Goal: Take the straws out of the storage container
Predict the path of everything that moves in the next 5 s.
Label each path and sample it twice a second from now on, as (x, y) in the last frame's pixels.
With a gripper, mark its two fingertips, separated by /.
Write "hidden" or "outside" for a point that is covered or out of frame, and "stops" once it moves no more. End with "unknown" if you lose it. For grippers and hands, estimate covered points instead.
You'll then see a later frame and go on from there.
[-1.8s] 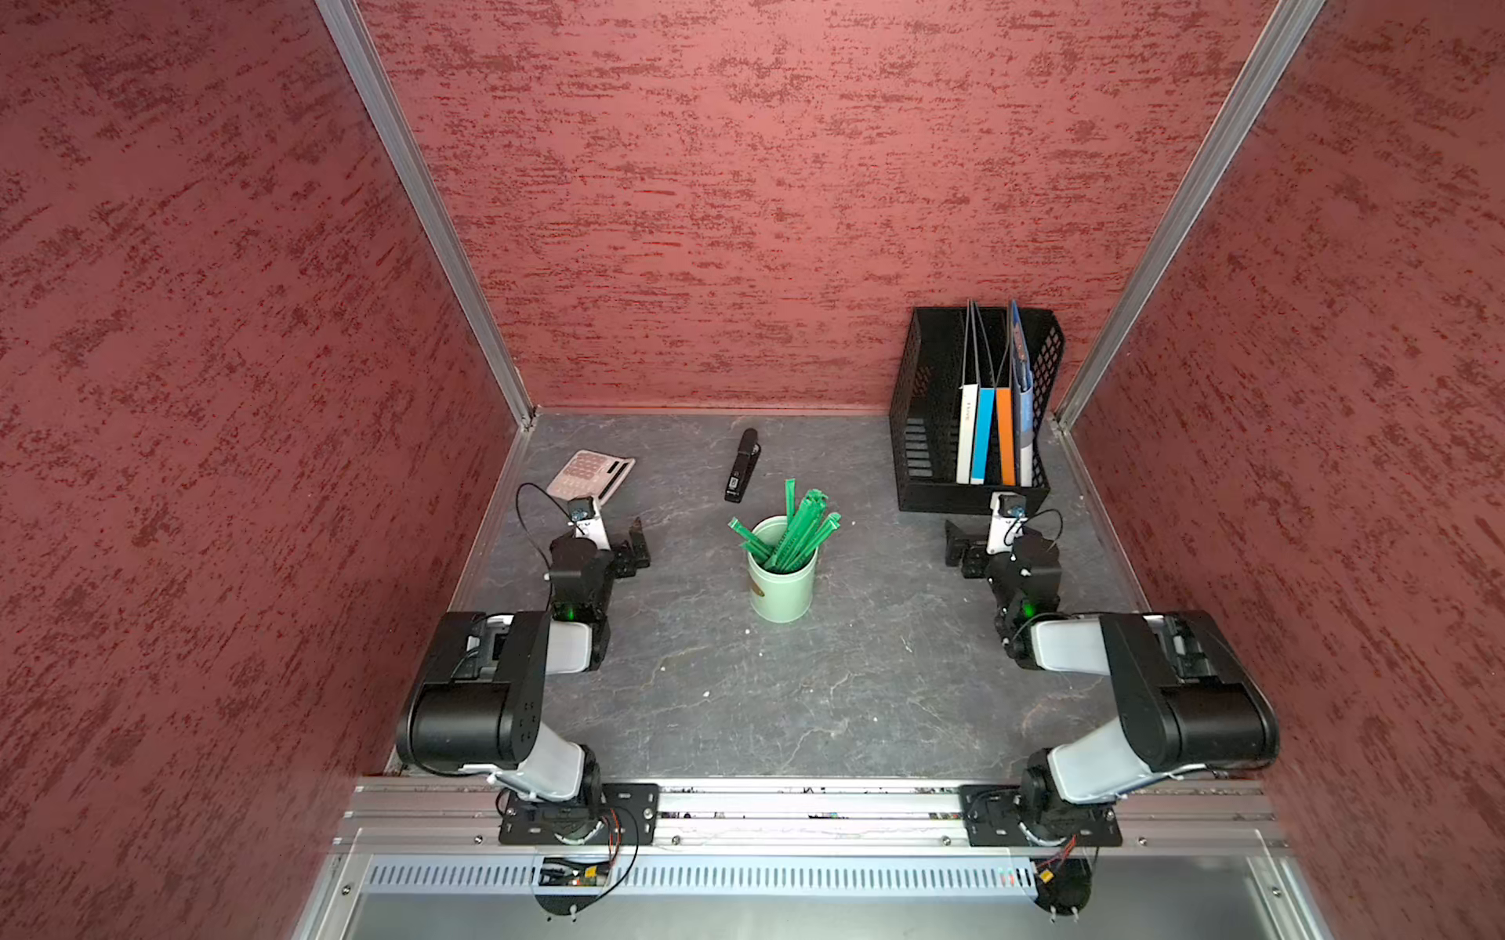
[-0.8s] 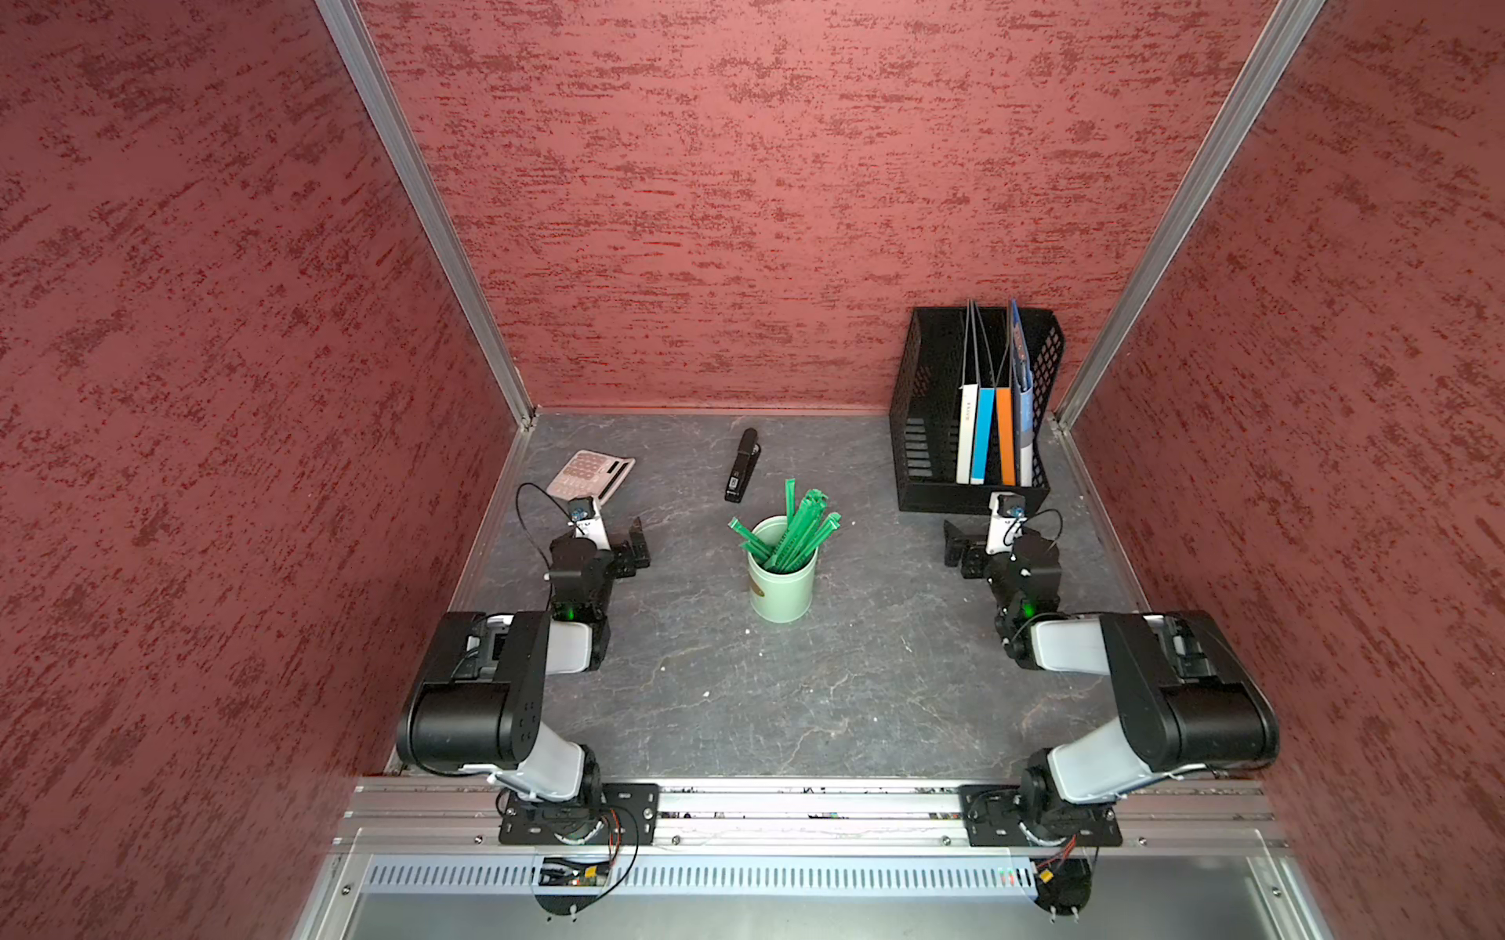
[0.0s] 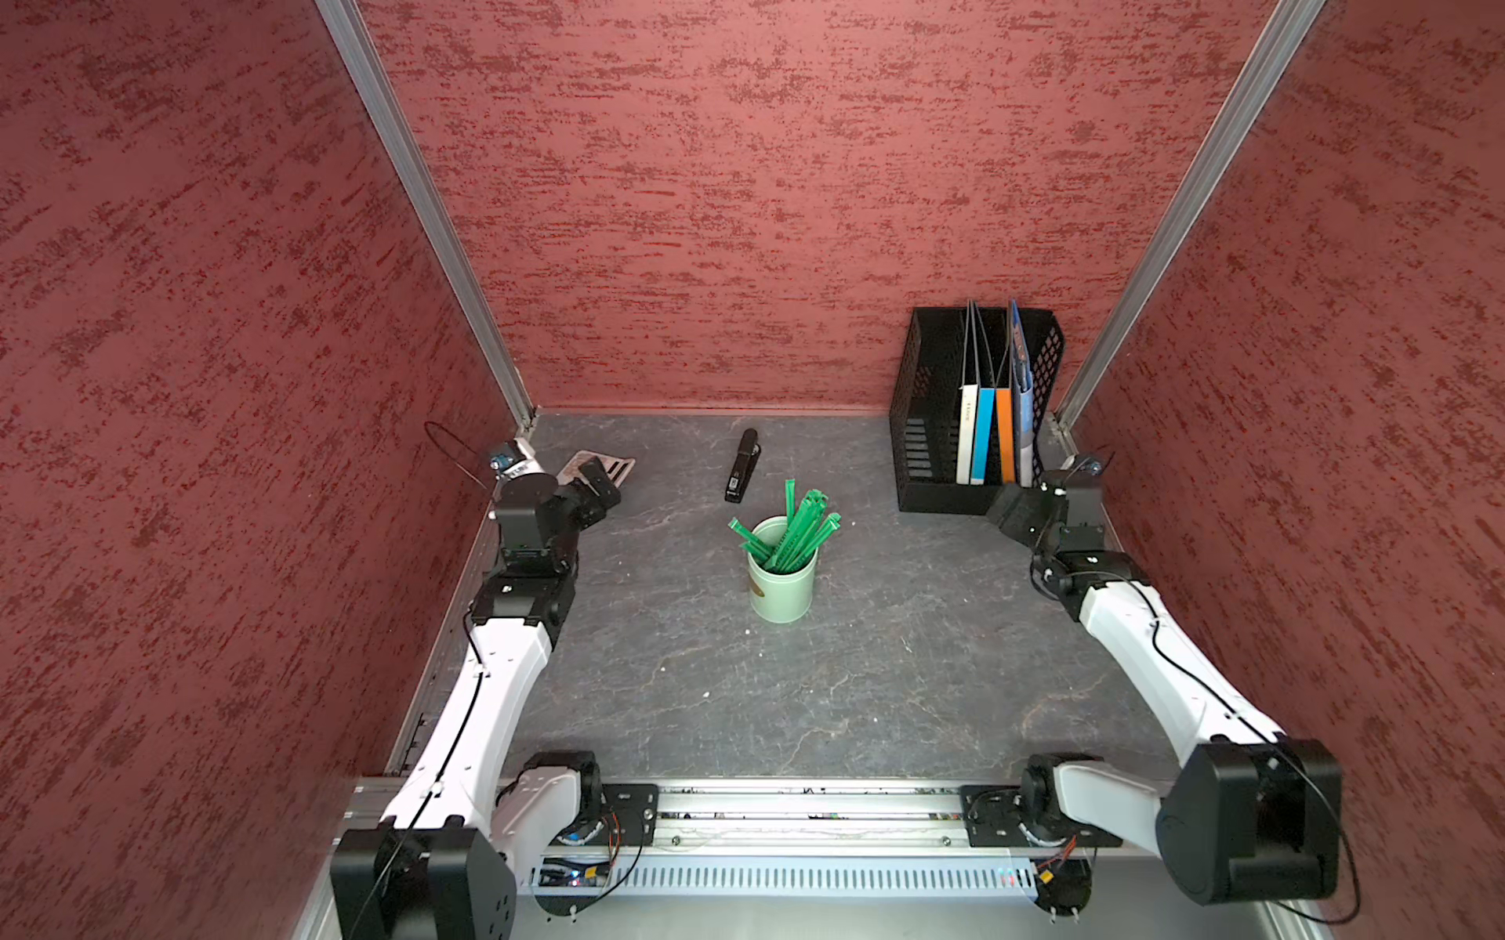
green wrapped straw: (802, 555) (802, 555) (802, 555) (802, 555) (801, 554) (800, 553) (799, 548) (802, 541) (824, 538) (869, 544) (898, 575)
left gripper: (593, 458)/(616, 491) (656, 482)/(668, 515) (685, 495)/(690, 528) stops
right gripper: (1004, 486)/(990, 515) (903, 547)/(904, 573) (839, 561)/(847, 587) (817, 553)/(827, 579) (813, 547)/(821, 570) (812, 538)/(819, 557) (814, 528)/(818, 540) (822, 518)/(824, 524) (845, 509)/(847, 514) (881, 502)/(884, 507) (900, 523)/(903, 525)

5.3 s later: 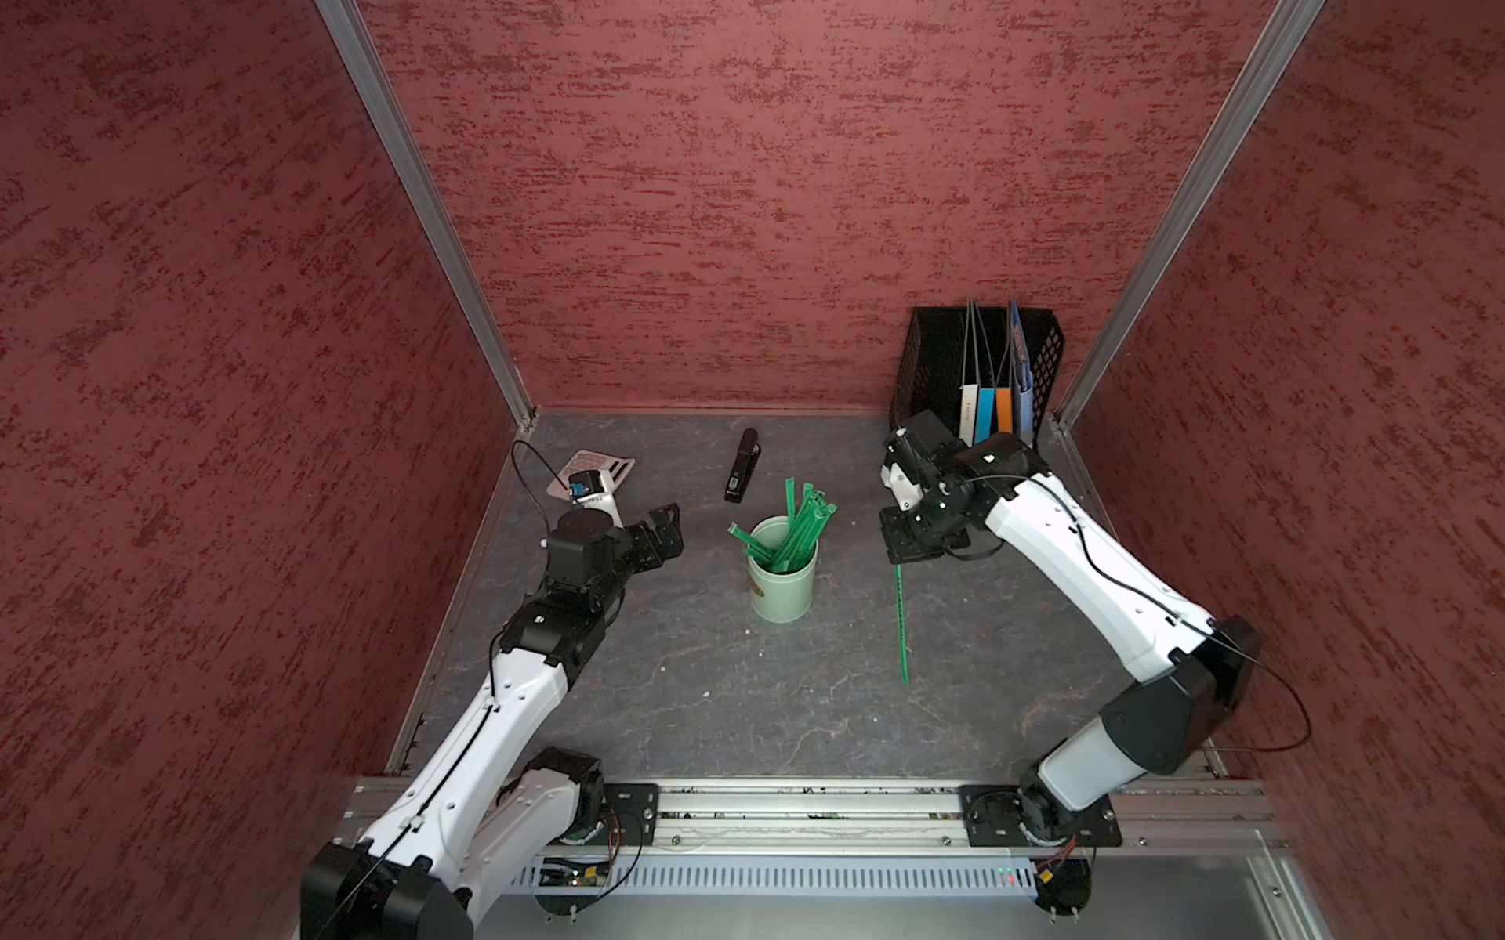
right gripper: (896, 559)/(901, 559) (889, 569)/(894, 569) (877, 576)/(882, 576) (879, 576)/(888, 576) (877, 564)/(894, 564) (807, 606)/(830, 625) (781, 585)/(797, 609) (775, 578)/(788, 600) (772, 575)/(782, 592) (774, 578)/(778, 585) (793, 546)/(797, 553)

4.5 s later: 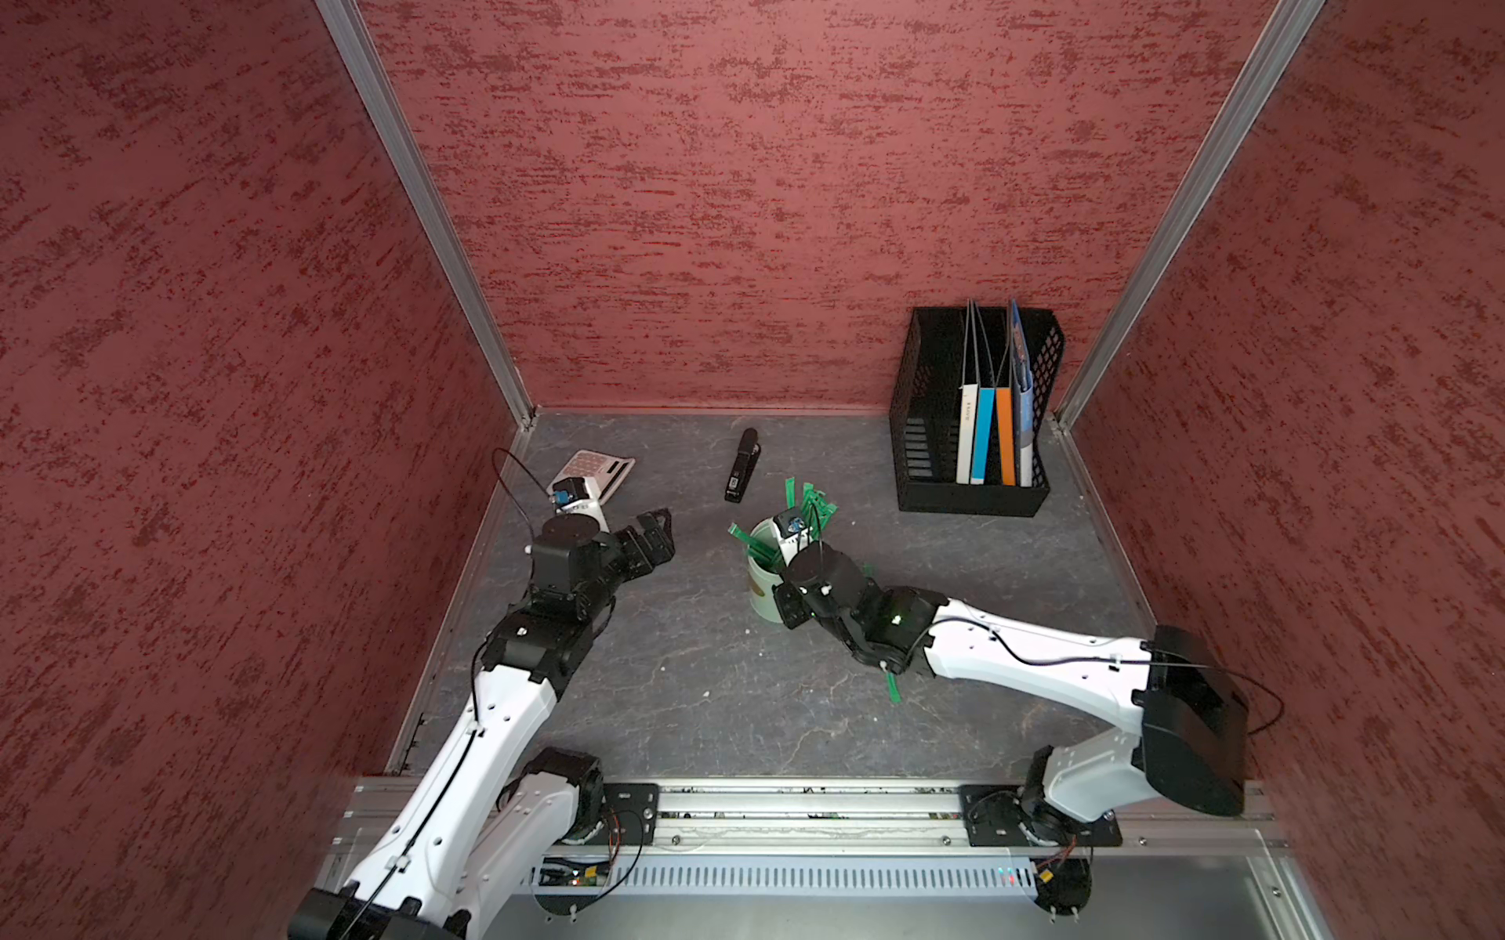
green wrapped straw: (769, 557) (783, 540) (796, 523) (819, 535) (857, 590) (890, 635) (905, 640) (916, 644) (911, 643) (908, 637) (903, 628)
right gripper: (774, 578)/(778, 585) (793, 546)/(797, 553) (812, 515)/(816, 520) (835, 513)/(839, 517) (863, 557)/(868, 559) (889, 592)/(894, 592) (901, 592)/(907, 592) (909, 592)/(915, 592) (903, 593)/(908, 593) (896, 591)/(903, 591) (892, 584)/(899, 584)

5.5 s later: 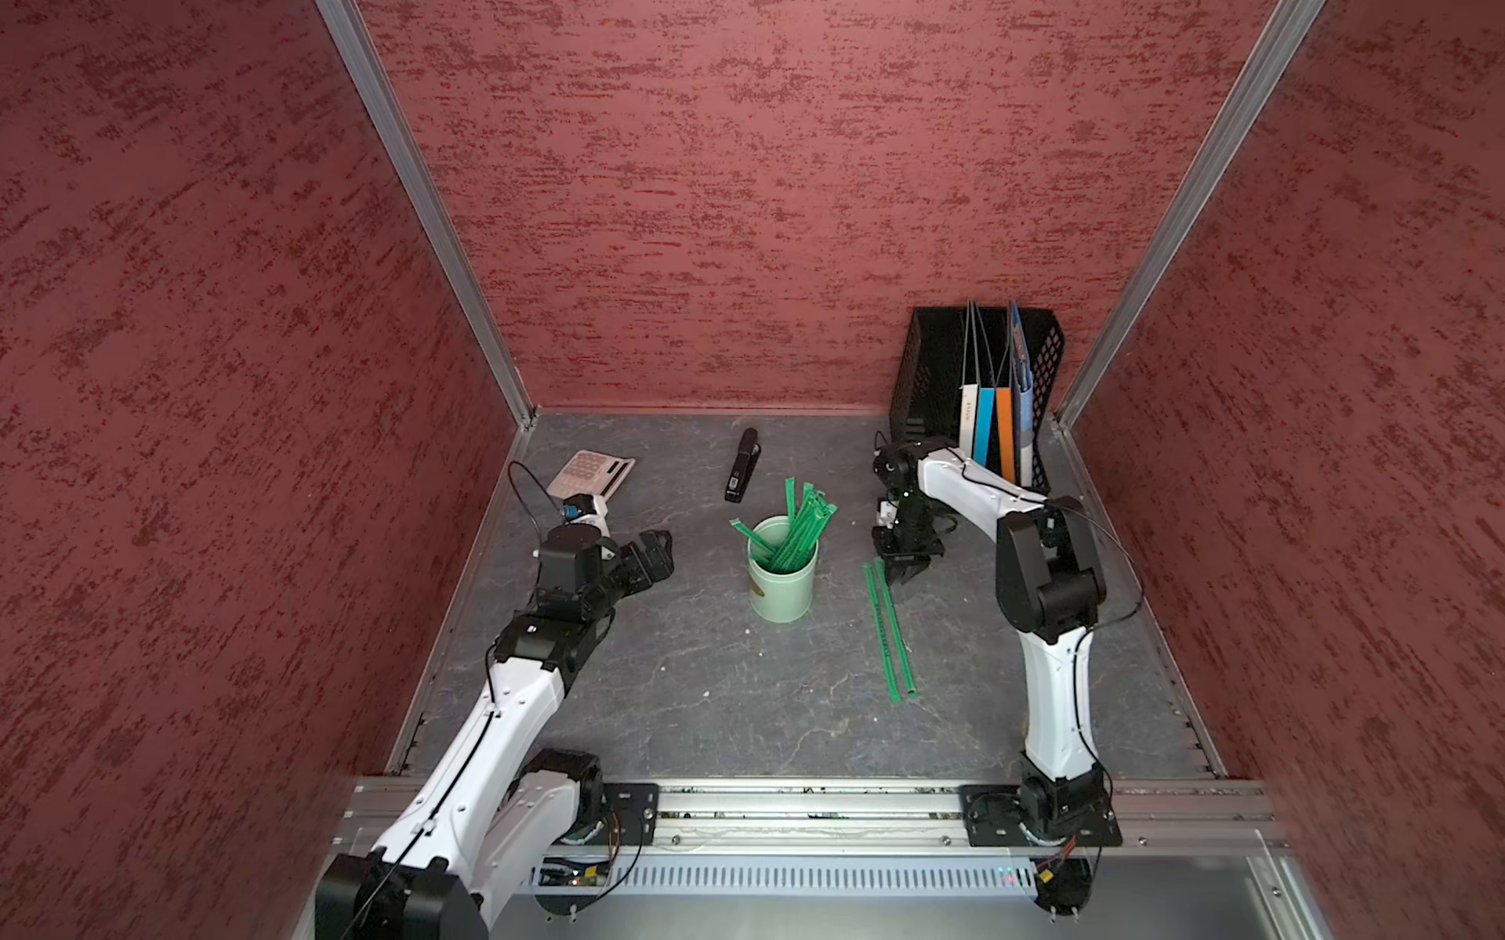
right gripper: (887, 583)/(901, 580) (832, 563)/(850, 578) (800, 559)/(818, 579) (774, 558)/(791, 580) (748, 557)/(764, 580) (746, 555)/(762, 578) (741, 545)/(757, 571) (745, 543)/(762, 569) (745, 531)/(762, 557) (743, 554)/(764, 573) (740, 557)/(755, 571)

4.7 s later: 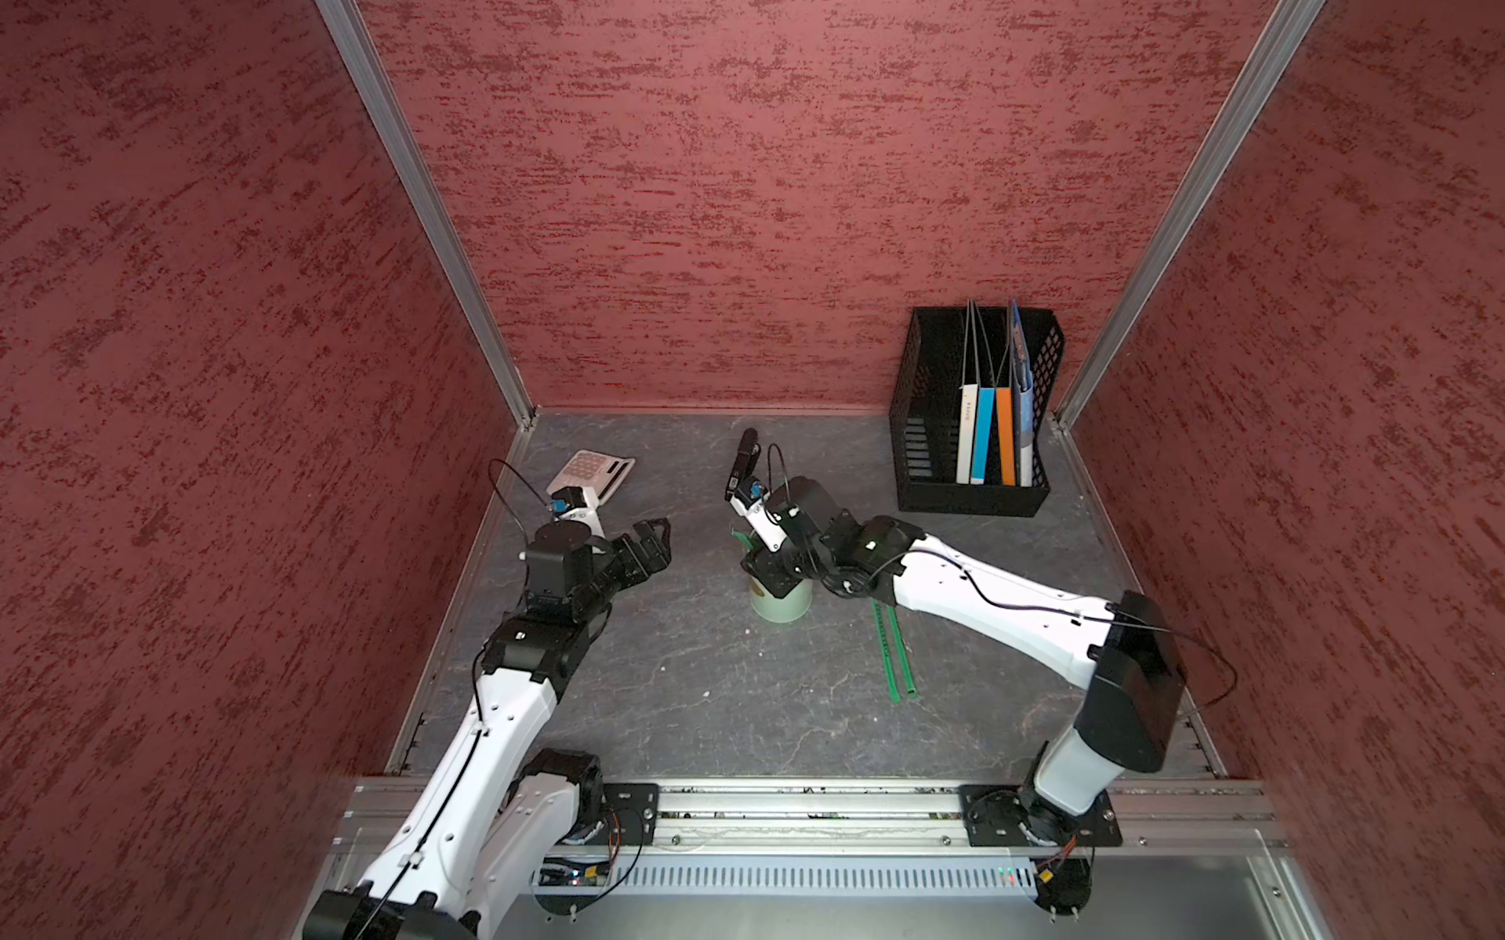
green wrapped straw: (764, 555) hidden hidden hidden (771, 503) (850, 560) (918, 611) (939, 629) (930, 635) stops
right gripper: (741, 559)/(762, 578) (739, 555)/(750, 566) (749, 531)/(757, 540) (763, 502)/(769, 510) (776, 472)/(781, 479) (849, 523)/(854, 526) (912, 569)/(918, 569) (929, 587)/(936, 587) (922, 592)/(928, 592) (920, 612)/(925, 612) (918, 623)/(923, 623)

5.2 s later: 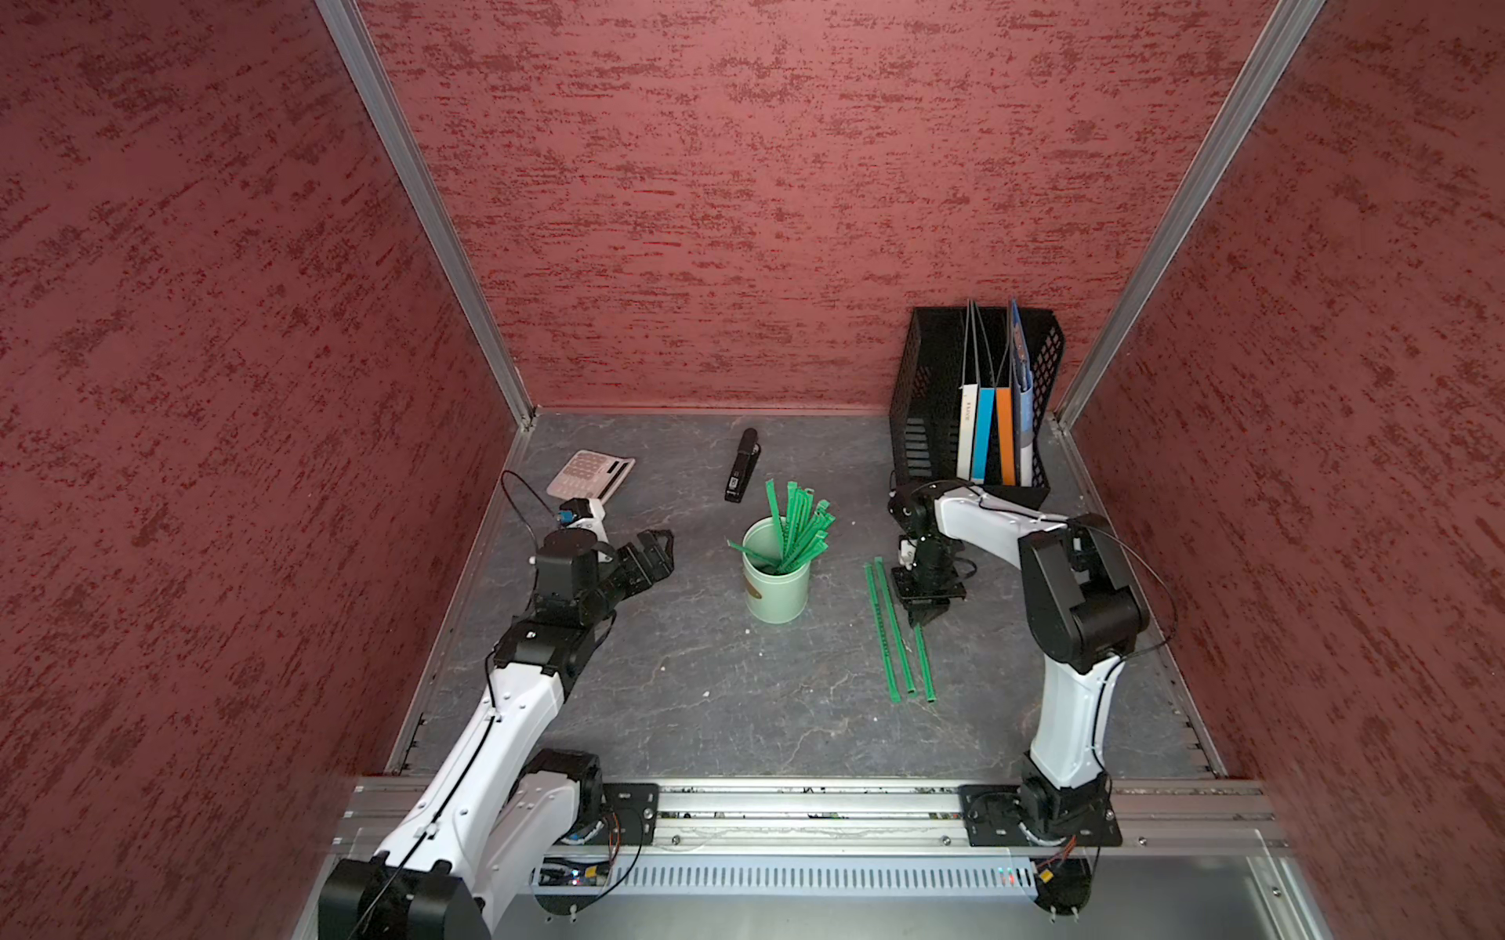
right gripper: (917, 625)/(922, 625) (912, 620)/(922, 618) (910, 610)/(924, 608) (888, 554)/(906, 566) (815, 566)/(835, 587) (802, 548)/(819, 572) (795, 534)/(809, 560) (776, 525)/(792, 551) (772, 524)/(790, 548) (794, 553)/(809, 576) (802, 552)/(813, 574)

